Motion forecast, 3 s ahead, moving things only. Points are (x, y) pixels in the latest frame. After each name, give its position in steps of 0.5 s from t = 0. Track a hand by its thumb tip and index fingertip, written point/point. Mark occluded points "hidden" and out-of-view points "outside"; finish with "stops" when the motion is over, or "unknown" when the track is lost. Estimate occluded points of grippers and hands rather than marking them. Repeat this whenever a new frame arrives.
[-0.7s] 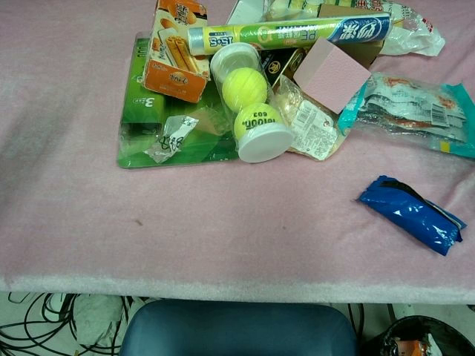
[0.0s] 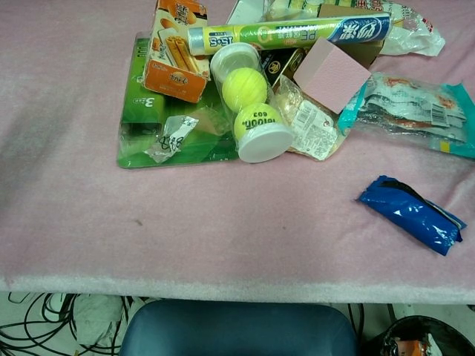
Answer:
blue snack packet: (413, 214) (413, 214) (413, 214) (413, 214) (420, 219) (440, 206) (456, 177)
robot hand: outside outside (465, 232)/(417, 105) (416, 264)/(368, 148) (396, 240)/(369, 173) (398, 202)/(393, 191) (411, 175)/(407, 166)

